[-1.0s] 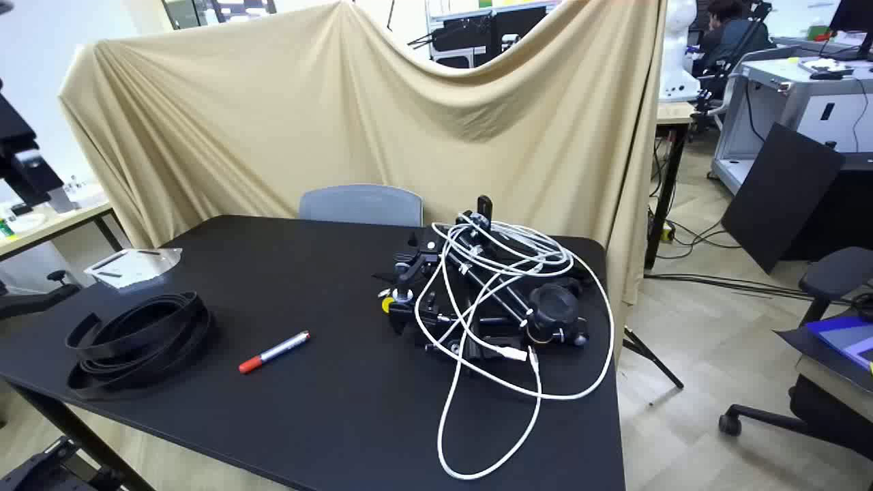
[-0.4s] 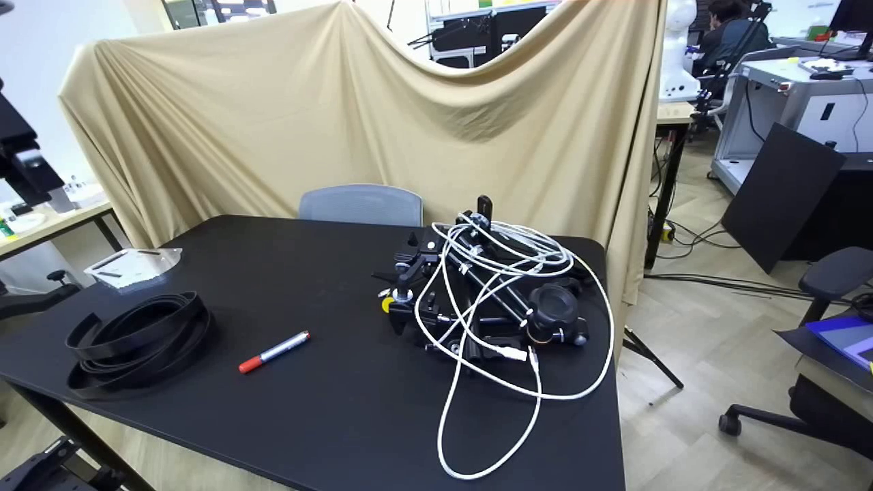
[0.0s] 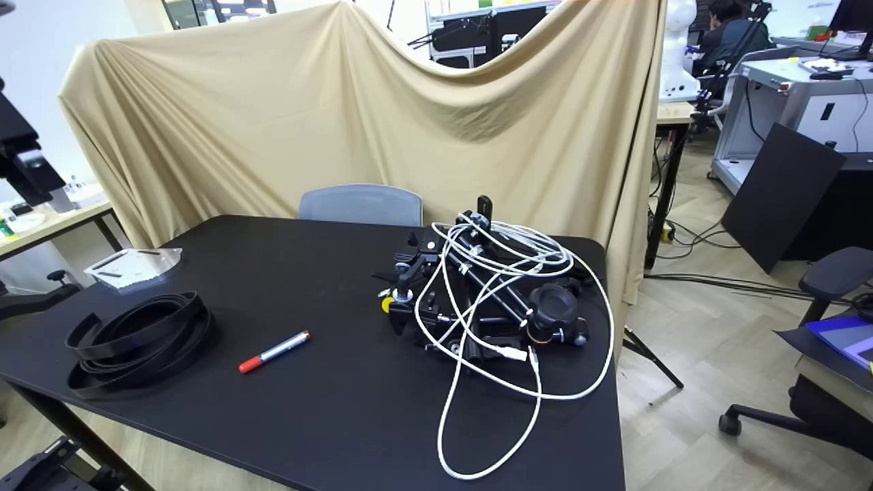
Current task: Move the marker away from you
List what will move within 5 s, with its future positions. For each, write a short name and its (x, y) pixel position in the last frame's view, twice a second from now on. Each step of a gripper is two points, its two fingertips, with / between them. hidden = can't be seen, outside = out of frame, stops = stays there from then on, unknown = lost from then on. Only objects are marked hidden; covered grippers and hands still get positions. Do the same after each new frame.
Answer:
gripper: (55, 188)/(44, 200) (114, 206)/(111, 202) (177, 265)/(175, 240) (223, 268)/(214, 236) (226, 270)/(217, 240) (247, 308)/(240, 276) (270, 331)/(264, 297) (282, 347)/(276, 313) (293, 354)/(286, 322) (303, 353)/(296, 329) (306, 344)/(304, 337)

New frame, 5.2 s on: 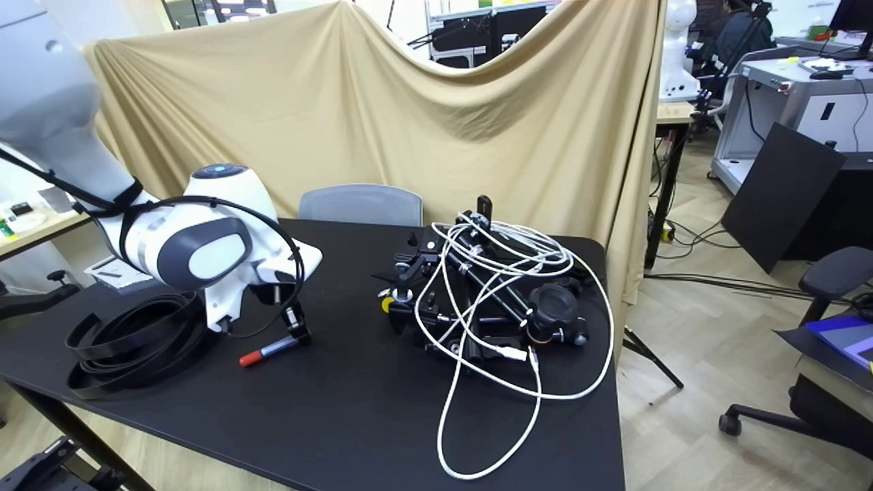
marker with red cap: (274, 349) (281, 320) (279, 296) (277, 279) (287, 279) (321, 276) (319, 273) (312, 279) (309, 285) stops
gripper: (306, 340)/(304, 333) (314, 309)/(310, 303) (309, 274)/(302, 271) (304, 267)/(296, 265) (312, 268)/(303, 266) (344, 264)/(336, 263) (335, 263)/(327, 262) (327, 270)/(319, 269) (326, 278)/(319, 277) (333, 274)/(311, 271) (328, 264)/(298, 257)

